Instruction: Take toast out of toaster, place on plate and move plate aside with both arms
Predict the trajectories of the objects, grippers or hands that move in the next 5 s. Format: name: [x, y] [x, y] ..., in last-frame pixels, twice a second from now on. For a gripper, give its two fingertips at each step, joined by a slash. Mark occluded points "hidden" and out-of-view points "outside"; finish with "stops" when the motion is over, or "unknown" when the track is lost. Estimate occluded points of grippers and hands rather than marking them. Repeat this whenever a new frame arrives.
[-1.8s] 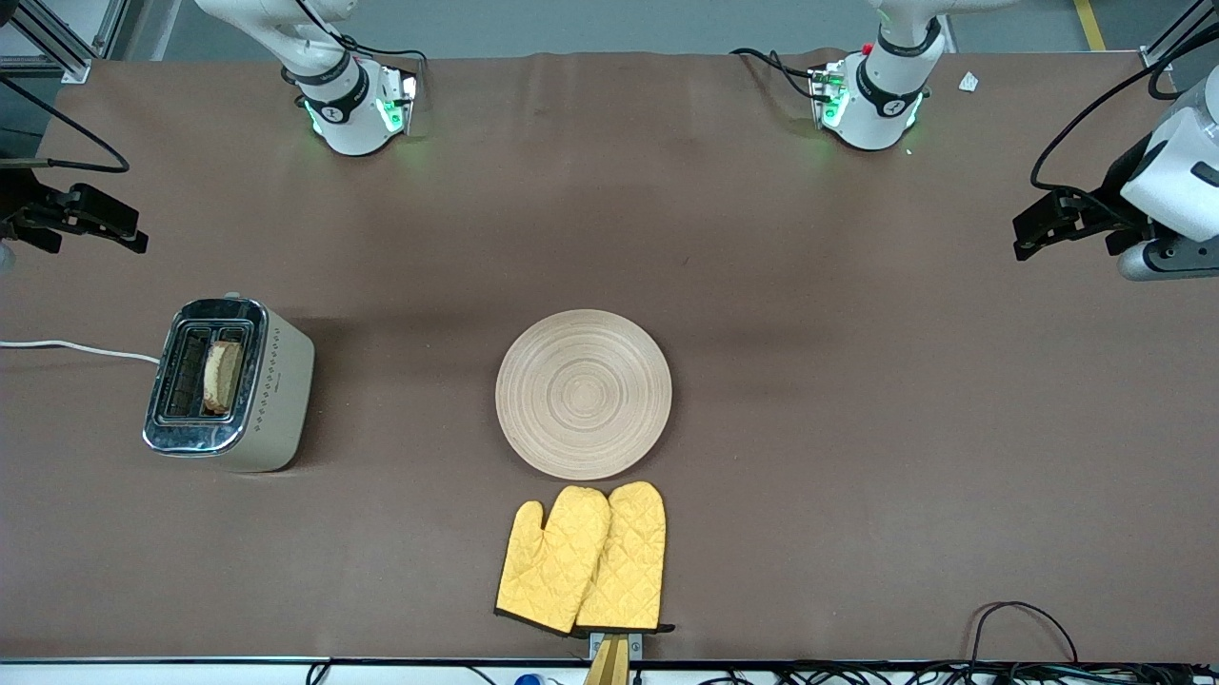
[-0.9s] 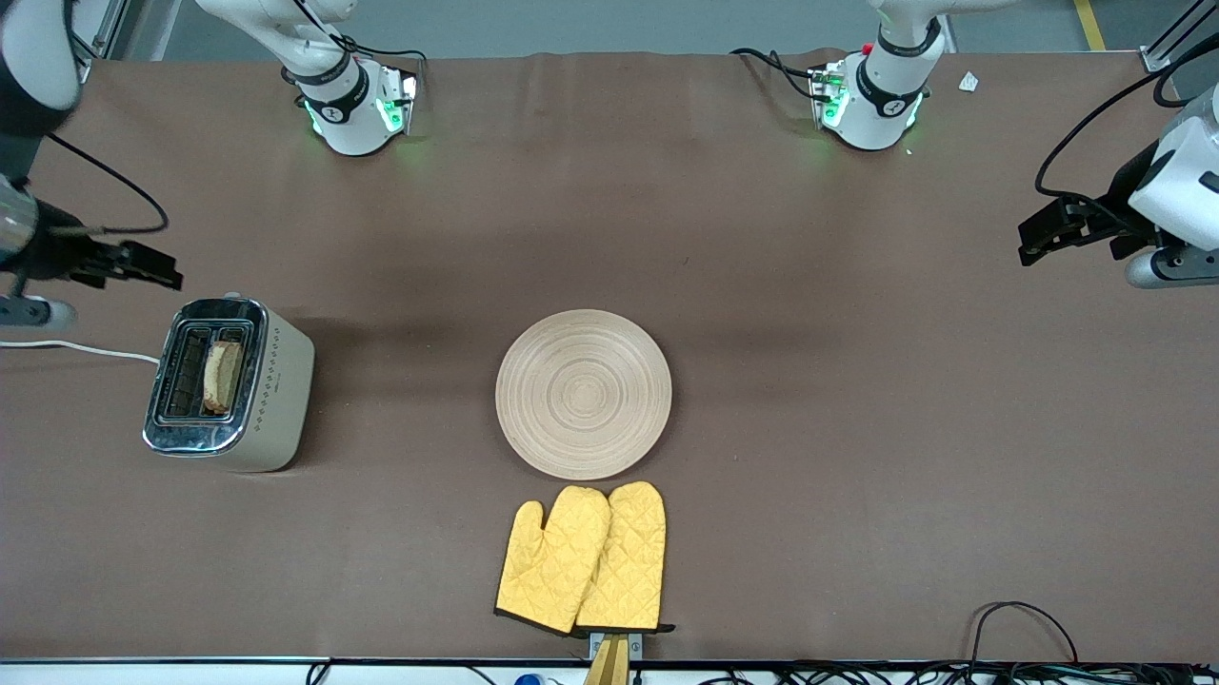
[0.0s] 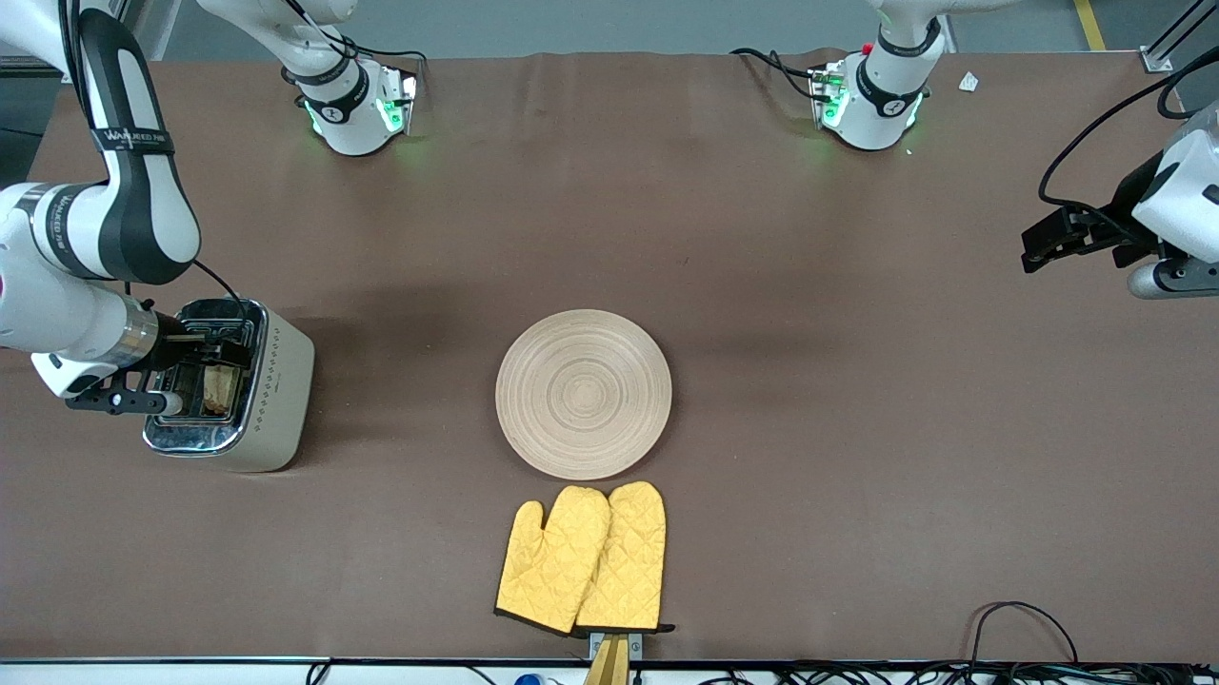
slice of toast: [225, 377] [225, 379] [324, 378] [423, 377] [519, 380] [584, 393] [566, 405] [560, 405] stops
robot's left gripper: [1027, 266]/[1111, 261] [1022, 265]/[1105, 261] [1020, 265]/[1104, 262] [1021, 265]/[1104, 262] [1021, 265]/[1105, 263] [1022, 265]/[1105, 263] [1000, 262]/[1078, 263] [974, 317]/[1038, 318] [907, 377]/[946, 375] [851, 418]/[879, 425] [758, 430]/[783, 442]
robot's right gripper: [193, 360]/[244, 363] [214, 366]/[223, 366] [185, 348]/[193, 348] [356, 358]/[361, 358] [521, 355]/[526, 356] [571, 380]/[576, 380] [535, 390]/[539, 390] [516, 386]/[540, 386] [455, 381]/[495, 380] [325, 379]/[367, 377] [173, 362]/[231, 356]

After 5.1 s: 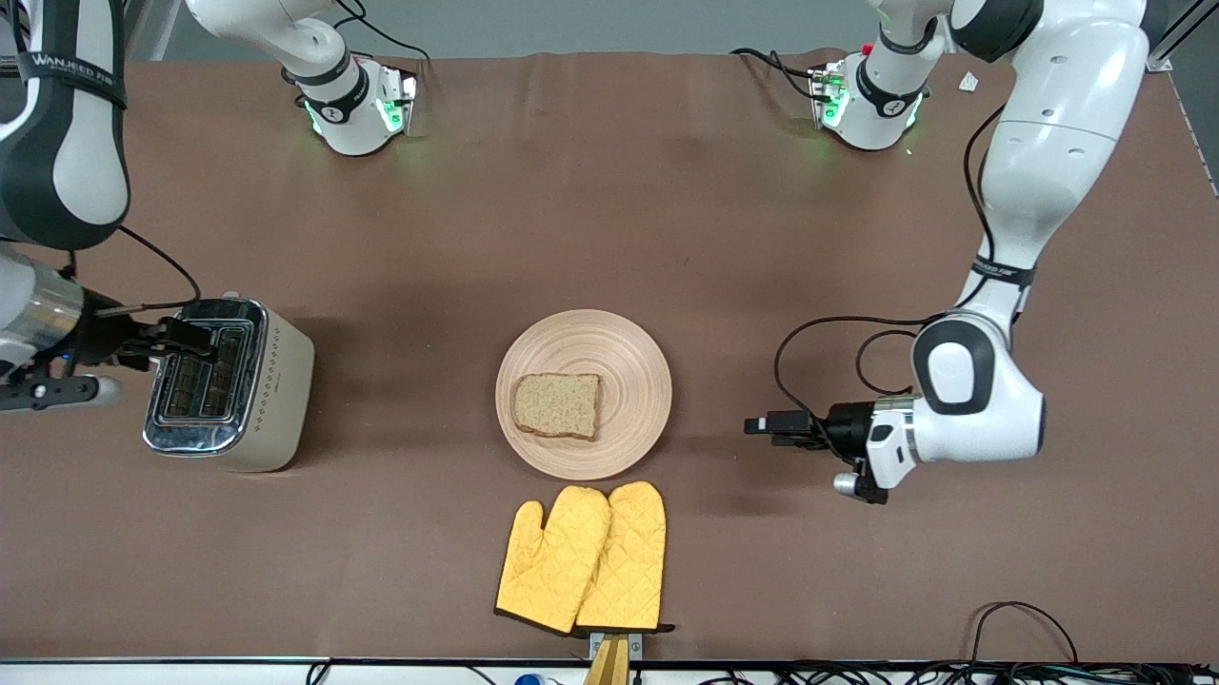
slice of toast: [556, 405] [556, 405] [556, 405] [555, 405] [562, 426] [620, 456] [722, 465] [824, 457] [870, 445] [878, 435] [884, 425]
round wooden plate: [583, 394] [583, 394] [583, 394] [582, 394] [589, 413] [651, 442] [752, 451] [852, 440] [897, 429] [906, 420] [912, 410]
robot's left gripper: [747, 428]/[772, 439] [691, 413]/[709, 423] [663, 402]/[676, 411] [651, 400]/[657, 403] [657, 411]/[660, 413] [717, 446]/[719, 448] [841, 453]/[842, 455] [939, 437]/[940, 439] [990, 419]/[990, 420] [990, 414]/[990, 415] [990, 404]/[990, 406]
robot's right gripper: [150, 363]/[212, 356] [48, 330]/[129, 319] [25, 303]/[109, 287] [5, 289]/[92, 273] [16, 287]/[101, 273] [19, 283]/[103, 274] [19, 283]/[103, 275] [23, 283]/[107, 274] [44, 283]/[127, 273] [38, 282]/[121, 273] [33, 282]/[116, 274]

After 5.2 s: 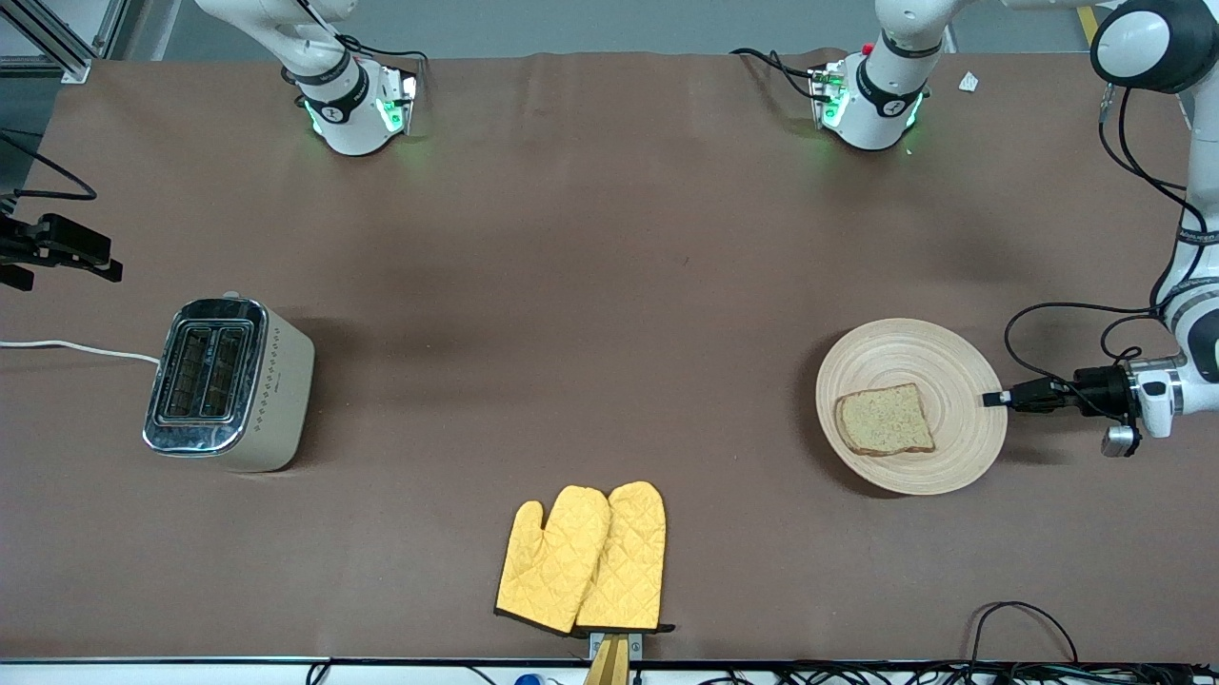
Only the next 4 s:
robot's left gripper: [985, 402]/[985, 403] [975, 414]/[976, 417] [1013, 421]/[1024, 436] [1032, 426]/[1063, 448] [1021, 430]/[1072, 445] [965, 390]/[1030, 392] [991, 337]/[1068, 337] [1054, 270]/[1136, 263] [1050, 249]/[1132, 243]

